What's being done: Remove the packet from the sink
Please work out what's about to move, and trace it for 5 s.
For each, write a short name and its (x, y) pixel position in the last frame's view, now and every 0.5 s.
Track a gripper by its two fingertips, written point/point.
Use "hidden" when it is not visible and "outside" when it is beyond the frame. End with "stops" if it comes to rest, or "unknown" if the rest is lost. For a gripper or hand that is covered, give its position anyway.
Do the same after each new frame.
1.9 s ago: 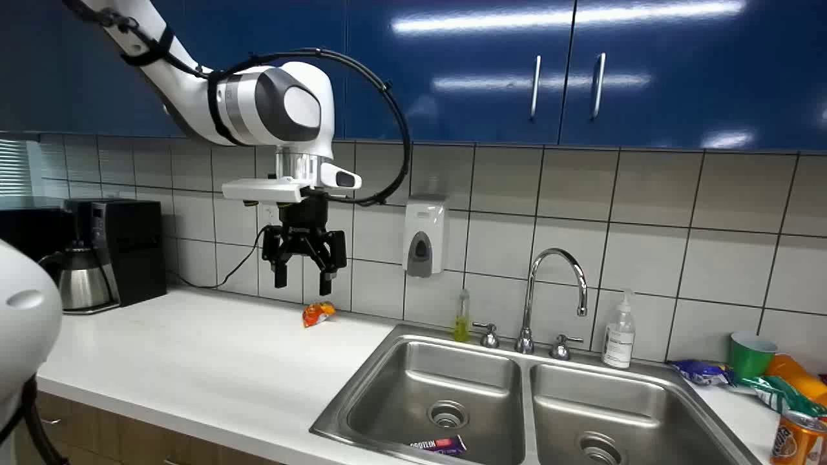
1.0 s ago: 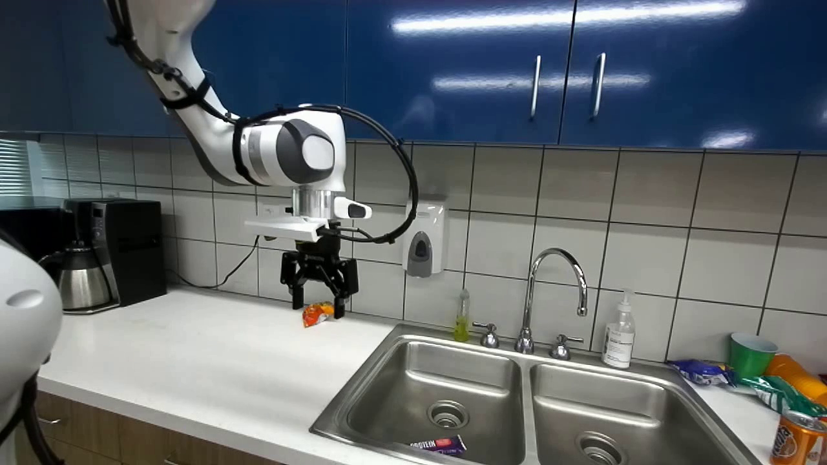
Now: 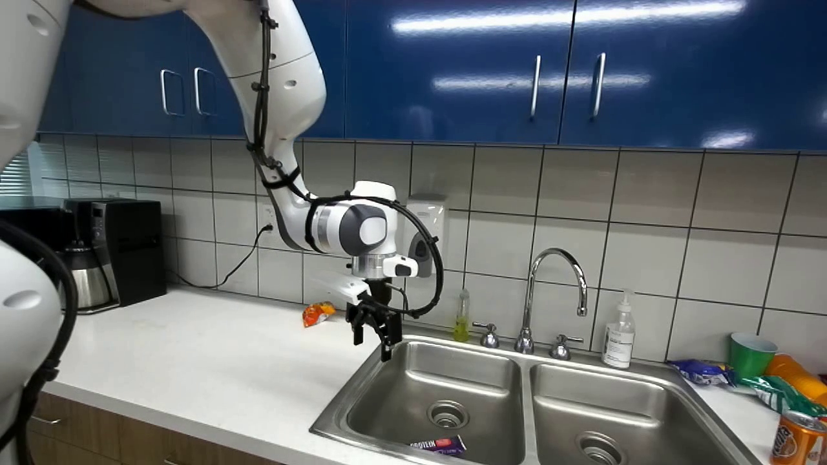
gripper: (387, 359)/(359, 345) (403, 374)/(380, 357) (423, 389)/(403, 370) (427, 407)/(409, 386) (429, 428)/(412, 406) (429, 446)/(412, 422) (429, 450)/(412, 426) (429, 451)/(411, 427) (429, 452)/(412, 429) (432, 457)/(414, 434) (434, 457)/(416, 434)

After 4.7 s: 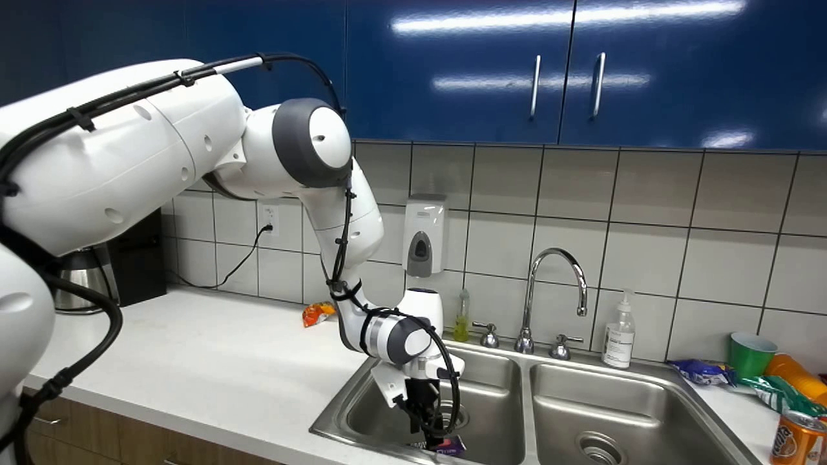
purple protein bar packet: (438, 447) (438, 447) (438, 447) (438, 447) (438, 447) (439, 447) (440, 447) (440, 439) (440, 426) (440, 414) (435, 403)
gripper: (433, 457)/(415, 434) (435, 458)/(417, 435) (436, 457)/(419, 435) (438, 454)/(421, 432) (442, 456)/(425, 433) (438, 455)/(431, 445) (439, 453)/(432, 444) (441, 445)/(434, 436) (446, 429)/(439, 420) (445, 419)/(438, 411) (439, 406)/(432, 399)

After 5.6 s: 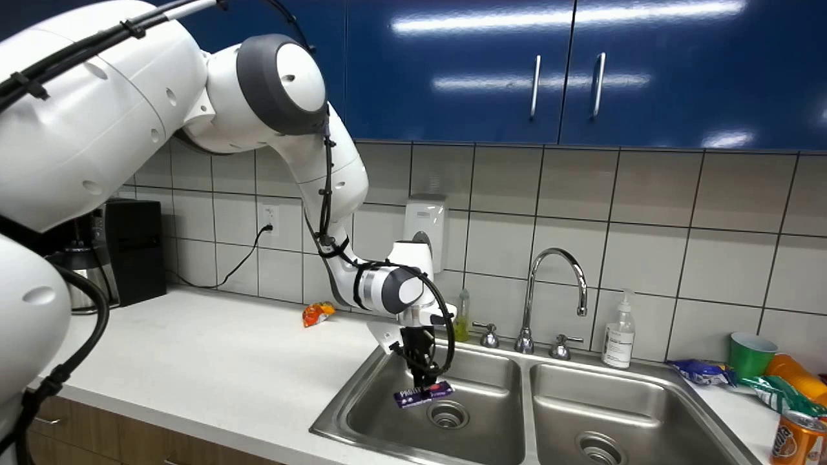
purple protein bar packet: (424, 394) (415, 390) (406, 382) (394, 375) (378, 373) (357, 373) (338, 376) (320, 380) (307, 384) (298, 390) (295, 399)
gripper: (427, 397)/(420, 390) (419, 393)/(411, 386) (411, 384)/(402, 379) (399, 375)/(390, 370) (383, 373)/(373, 370) (363, 372)/(352, 370) (345, 374)/(333, 372) (328, 377)/(315, 376) (313, 382)/(300, 381) (306, 388)/(293, 387) (304, 397)/(290, 397)

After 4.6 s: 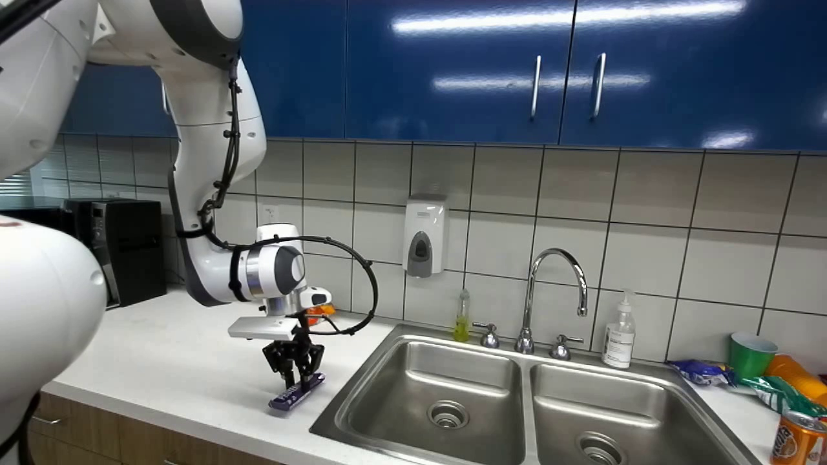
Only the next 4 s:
gripper: (306, 389)/(292, 389) (304, 398)/(290, 398) (307, 401)/(287, 400) (315, 395)/(278, 394) (319, 386)/(283, 385) (334, 381)/(300, 377) (369, 383)/(339, 373) (385, 390)/(357, 377) (385, 390)/(357, 377)

